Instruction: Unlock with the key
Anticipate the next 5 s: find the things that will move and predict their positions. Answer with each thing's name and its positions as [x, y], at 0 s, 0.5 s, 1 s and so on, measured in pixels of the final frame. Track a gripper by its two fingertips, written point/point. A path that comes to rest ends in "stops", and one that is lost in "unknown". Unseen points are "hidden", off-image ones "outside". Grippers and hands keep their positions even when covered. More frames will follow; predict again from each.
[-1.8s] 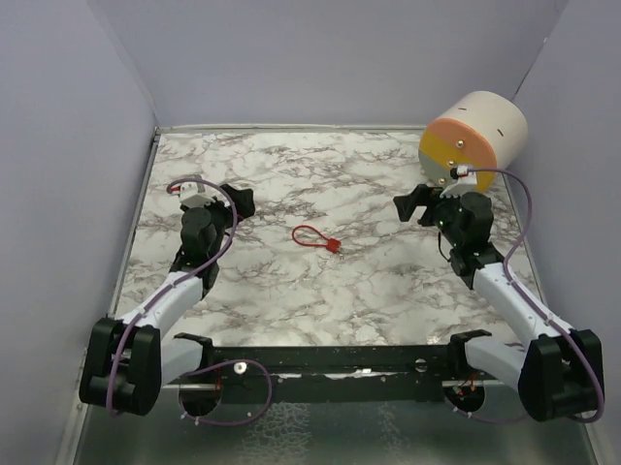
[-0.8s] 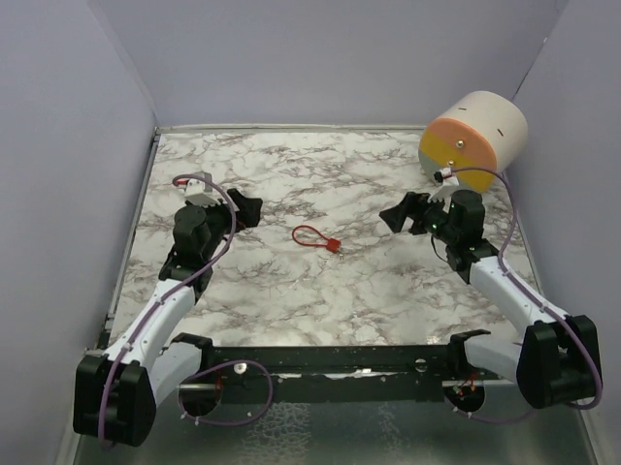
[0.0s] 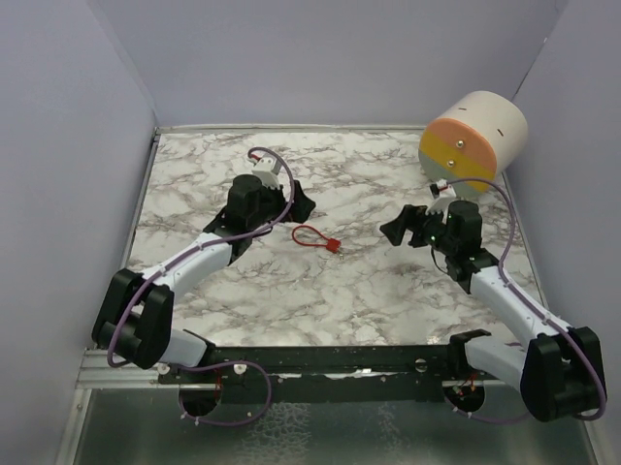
robot's left gripper: [287, 199]/[315, 203] [309, 236]/[336, 245] [318, 247]/[345, 257] [338, 258]/[364, 269] [342, 251]/[368, 261] [343, 245]/[370, 256] [322, 219]/[353, 229] [298, 235]/[327, 242] [297, 232]/[326, 241] [306, 240]/[333, 250] [307, 244]/[334, 254]
robot's right gripper: [382, 227]/[406, 224] [381, 228]/[405, 226] [384, 226]/[409, 223] [387, 227]/[412, 224] [388, 226]/[415, 223] [389, 226]/[416, 223] [377, 238]/[400, 235] [354, 243]/[370, 241] [353, 238]/[370, 236] [359, 231]/[378, 228] [360, 232]/[379, 229]

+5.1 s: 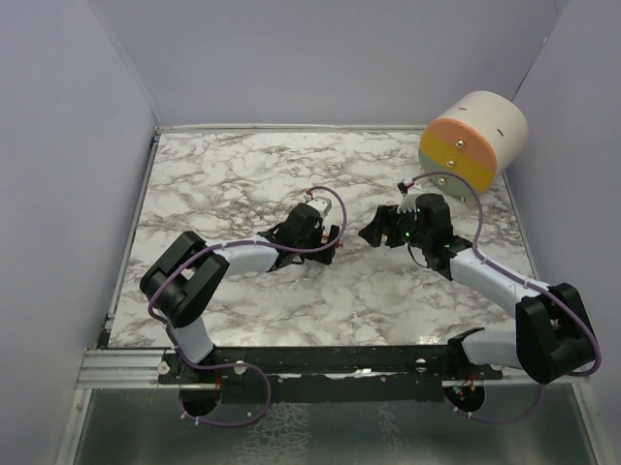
red cable padlock: [317, 238] [317, 238] [317, 239] [317, 239] [317, 240] [317, 240] [315, 244] [316, 244] [316, 245] [315, 247] [315, 252]
robot's left gripper: [307, 244]/[334, 253] [308, 244]/[334, 253] [309, 245]/[333, 253] [313, 248]/[330, 253] [309, 249]/[333, 256] [306, 243]/[331, 255] [318, 223]/[337, 242] [321, 231]/[337, 251] [328, 235]/[337, 246] [329, 236]/[336, 244] [326, 240]/[333, 248]

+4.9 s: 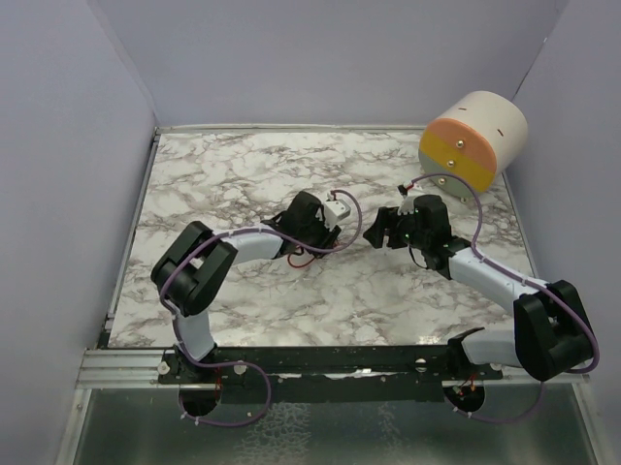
red cable padlock: [312, 252] [327, 254] [333, 254] [337, 255] [338, 254] [339, 254] [340, 254] [343, 253] hidden hidden [356, 253]
small silver key: [342, 242] [354, 238] [360, 236] [364, 235] [365, 235] [366, 235] [366, 234] hidden hidden hidden hidden
robot's left gripper: [326, 241]/[333, 249] [343, 236]/[350, 245] [347, 238]/[354, 247] [351, 240]/[359, 249] [352, 238]/[360, 247] [352, 238]/[361, 246] [353, 238]/[361, 246] [354, 236]/[364, 244] [356, 233]/[367, 240] [360, 233]/[371, 240] [363, 235]/[374, 242]
robot's right gripper: [364, 234]/[384, 231] [361, 233]/[373, 232] [360, 229]/[367, 227] [358, 230]/[363, 229] [358, 230]/[362, 229] [359, 230]/[361, 229] [360, 229]/[361, 229] [361, 226]/[362, 226] [364, 222]/[365, 222] [369, 221]/[370, 222] [372, 224]/[374, 224]

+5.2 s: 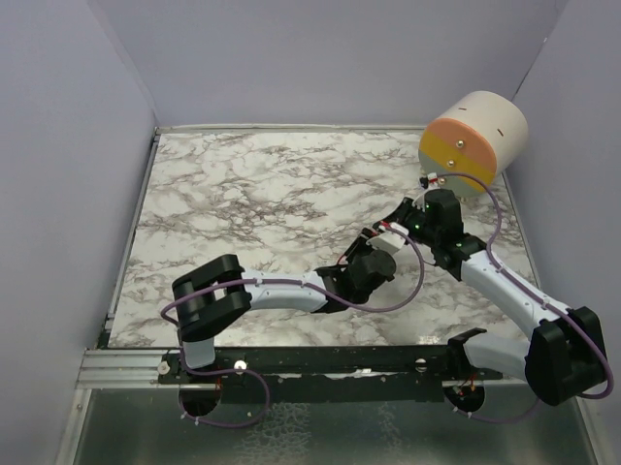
red cable padlock: [356, 253] [357, 255] [358, 256] [347, 256] [334, 257] [324, 258] [321, 256] stops
robot's left gripper: [364, 237]/[375, 243] [367, 239]/[376, 246] [369, 240]/[378, 247] [345, 243]/[355, 250] [336, 237]/[345, 246] [343, 243]/[348, 254] [341, 245]/[345, 256] [339, 244]/[342, 255] [336, 242]/[341, 253] [336, 247]/[339, 258] [336, 236]/[339, 247]
robot's right gripper: [374, 226]/[375, 226] [376, 228]/[377, 228] [372, 226]/[380, 230] [375, 219]/[388, 226] [386, 211]/[399, 214] [385, 221]/[399, 218] [379, 228]/[391, 223] [369, 234]/[375, 231] [361, 230]/[372, 229] [368, 229]/[379, 220] [362, 229]/[367, 217]

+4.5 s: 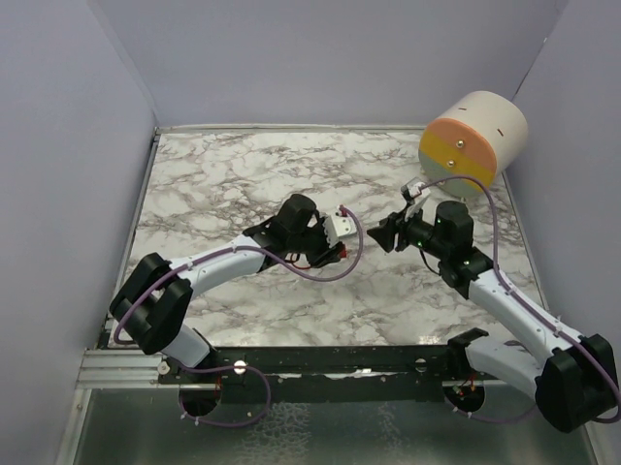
small silver key: [350, 253] [350, 251] [350, 249] [351, 248] [351, 246] [351, 245] [349, 246] [345, 248] [346, 245] [346, 243] [345, 239]
robot's left gripper: [337, 247]/[340, 258] [336, 237]/[339, 248] [337, 241]/[338, 252] [337, 243]/[338, 254] [338, 242]/[338, 253] [338, 241]/[338, 252] [337, 242]/[338, 253] [335, 243]/[336, 255] [332, 240]/[333, 252] [331, 240]/[333, 252] [332, 233]/[335, 245]
robot's right gripper: [368, 230]/[379, 222] [362, 229]/[368, 217] [353, 242]/[355, 230] [348, 250]/[349, 241] [348, 247]/[349, 239] [348, 246]/[349, 240] [347, 247]/[347, 244] [345, 248]/[345, 246] [342, 246]/[342, 245] [341, 246]/[341, 244] [345, 244]/[347, 236]

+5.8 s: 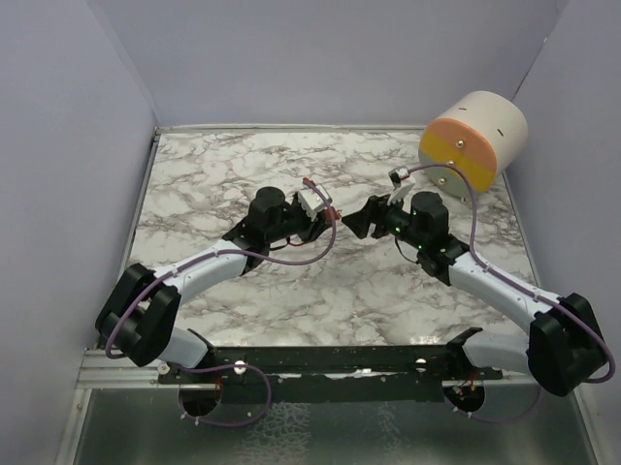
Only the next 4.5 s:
red cable padlock: [312, 230] [320, 234] [328, 238] [334, 240] [339, 242] [343, 244] [347, 246] stops
robot's left gripper: [327, 212]/[333, 221] [334, 212]/[341, 221] [343, 216]/[352, 224] [350, 220]/[359, 229] [346, 219]/[360, 231] [335, 220]/[351, 235] [345, 232]/[353, 242] [353, 236]/[353, 237] stops
robot's right gripper: [343, 218]/[359, 213] [345, 221]/[355, 225] [349, 215]/[356, 220] [350, 216]/[354, 220] [356, 217]/[359, 219] [366, 219]/[368, 221] [362, 222]/[364, 223] [364, 220]/[366, 221] [367, 220]/[370, 221] [369, 219]/[371, 220]

